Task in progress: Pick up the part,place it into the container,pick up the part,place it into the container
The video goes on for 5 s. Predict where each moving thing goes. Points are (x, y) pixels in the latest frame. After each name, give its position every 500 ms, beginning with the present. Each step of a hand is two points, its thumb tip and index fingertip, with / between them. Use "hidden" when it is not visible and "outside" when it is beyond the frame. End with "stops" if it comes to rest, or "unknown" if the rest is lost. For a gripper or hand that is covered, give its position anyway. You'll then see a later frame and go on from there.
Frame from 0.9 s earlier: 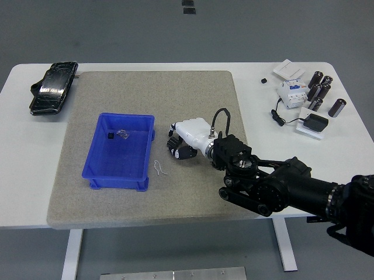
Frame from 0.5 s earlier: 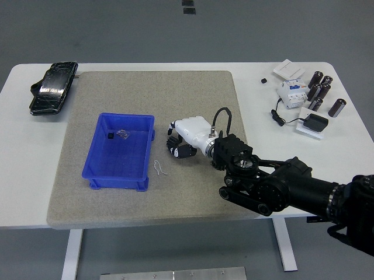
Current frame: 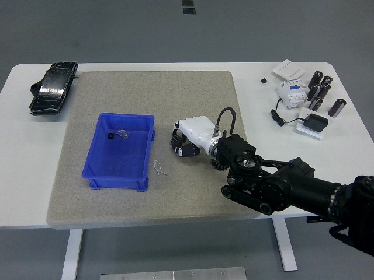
small black gear: (176, 142) (162, 116) (111, 155) (103, 166) (100, 171) stops
white and black robot hand: (174, 146)/(174, 134) (160, 122)/(160, 108) (112, 164)/(107, 146) (118, 162)/(112, 144) (145, 141)/(142, 121) (204, 141)/(206, 113) (224, 162)/(226, 133) (218, 172)/(220, 142) (216, 172)/(219, 147) (214, 173)/(219, 151) (217, 172)/(219, 152)

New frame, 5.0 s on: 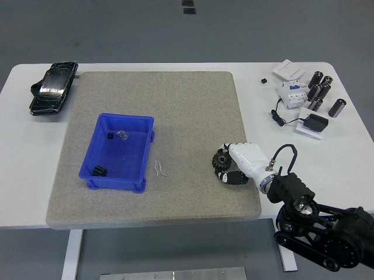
large black gear: (221, 161) (205, 147) (143, 144) (123, 148) stops
white and black robot hand: (217, 172)/(219, 152) (200, 159)/(202, 137) (141, 157)/(139, 133) (121, 160)/(118, 134) (117, 156)/(117, 118) (156, 120)/(164, 87) (233, 97)/(241, 82) (287, 102)/(278, 80) (297, 103)/(285, 80) (307, 99)/(294, 76) (313, 95)/(298, 72)

